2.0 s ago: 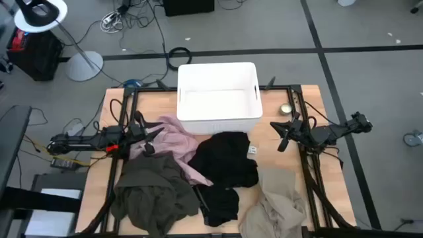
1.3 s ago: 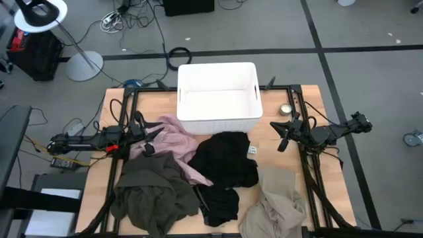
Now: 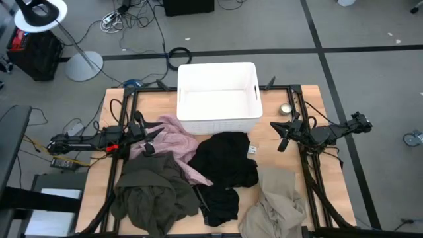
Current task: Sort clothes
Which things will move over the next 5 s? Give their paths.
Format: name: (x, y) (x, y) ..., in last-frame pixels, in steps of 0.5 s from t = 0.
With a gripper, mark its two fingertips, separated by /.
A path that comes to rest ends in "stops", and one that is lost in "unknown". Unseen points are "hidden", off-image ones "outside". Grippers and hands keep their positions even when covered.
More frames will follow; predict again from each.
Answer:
robot's right gripper: (270, 123)/(270, 123) (270, 123)/(270, 123) (270, 123)/(270, 123) (270, 123)/(270, 123) (270, 123)/(270, 123) (271, 120)/(271, 120) (273, 121)/(273, 120) (282, 115)/(282, 115) (297, 121)/(297, 120) (293, 134)/(293, 134) (290, 144)/(288, 140)

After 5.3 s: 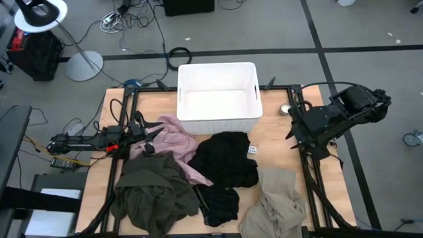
beige garment: (274, 206) (274, 206) (274, 206) (274, 206) (274, 206) (274, 206) (274, 206) (272, 205) (271, 205) (268, 192) (263, 171)
robot's right gripper: (291, 149)/(286, 140) (290, 155)/(291, 147) (282, 149)/(284, 144) (287, 162)/(288, 156) (302, 181)/(303, 173) (300, 204)/(297, 189) (283, 216)/(283, 200) (264, 216)/(266, 206) (266, 206)/(267, 205) (277, 182)/(278, 182) (264, 157)/(265, 156)

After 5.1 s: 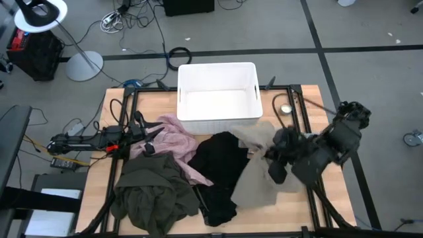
beige garment: (262, 167) (250, 134) (237, 100) (225, 67) (222, 91) (222, 102) stops
robot's right gripper: (260, 150)/(260, 149) (243, 95)/(243, 94) (242, 32)/(242, 31) (223, 29)/(223, 28) (213, 63)/(214, 62) (214, 93)/(215, 93) (215, 107)/(215, 107) (214, 110)/(217, 108) (211, 98)/(217, 92) (220, 82)/(227, 74) (242, 111)/(247, 101)

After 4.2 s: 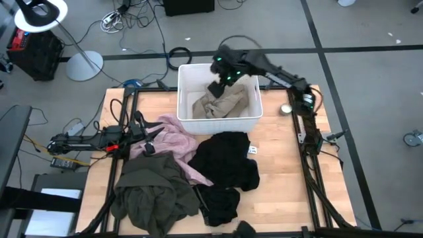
large black garment: (225, 161) (225, 161) (225, 161) (225, 161) (225, 161) (224, 161) (223, 162) (219, 161) (215, 144) (214, 110) (214, 84)
robot's right gripper: (212, 90)/(220, 83) (234, 84)/(240, 75) (240, 129)/(245, 119) (248, 154)/(251, 144) (248, 167)/(248, 158) (236, 164)/(234, 155) (224, 169)/(223, 160) (218, 163)/(218, 162) (218, 133)/(218, 131) (219, 87)/(219, 86) (217, 57)/(218, 56)

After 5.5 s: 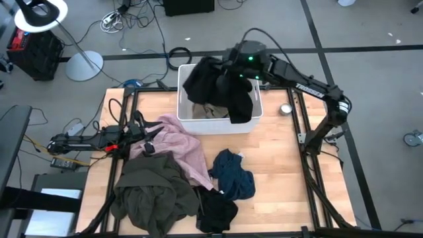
large black garment: (219, 87) (222, 100) stops
robot's left gripper: (163, 123)/(164, 127) (163, 123)/(164, 127) (163, 123)/(164, 127) (163, 123)/(164, 127) (163, 123)/(164, 127) (162, 122)/(164, 127) (154, 114)/(155, 118) (153, 113)/(154, 116) (157, 121)/(157, 124) (151, 120)/(151, 123) (146, 127)/(146, 130)
robot's right gripper: (211, 66)/(211, 66) (213, 96)/(214, 95) (219, 107)/(221, 102) (225, 94)/(228, 86) (241, 96)/(246, 88) (244, 126)/(251, 119) (243, 141)/(250, 136) (240, 140)/(247, 135) (240, 140)/(247, 135) (240, 141)/(247, 134) (247, 155)/(252, 145)

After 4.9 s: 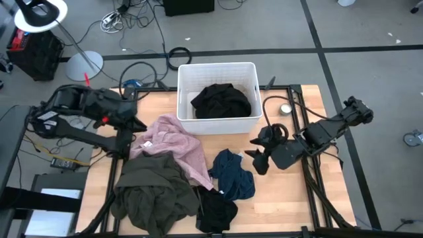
pink garment: (174, 148) (174, 148) (174, 148) (174, 148) (174, 148) (174, 148) (173, 148) (172, 147) (165, 141) (162, 119) (168, 110)
robot's left gripper: (147, 127)/(147, 129) (145, 129)/(146, 132) (145, 123)/(148, 132) (152, 130)/(155, 140) (160, 134)/(164, 142) (165, 133)/(169, 140) (161, 146)/(161, 147) (157, 128)/(157, 128) (149, 110)/(149, 110) (149, 86)/(149, 86) (162, 67)/(162, 67)
robot's right gripper: (245, 152)/(250, 143) (249, 159)/(253, 149) (248, 158)/(253, 148) (248, 156)/(253, 147) (253, 170)/(258, 160) (259, 179)/(263, 170) (260, 179)/(264, 170) (260, 173)/(264, 164) (261, 181)/(264, 171) (261, 181)/(263, 169) (261, 170)/(265, 159)

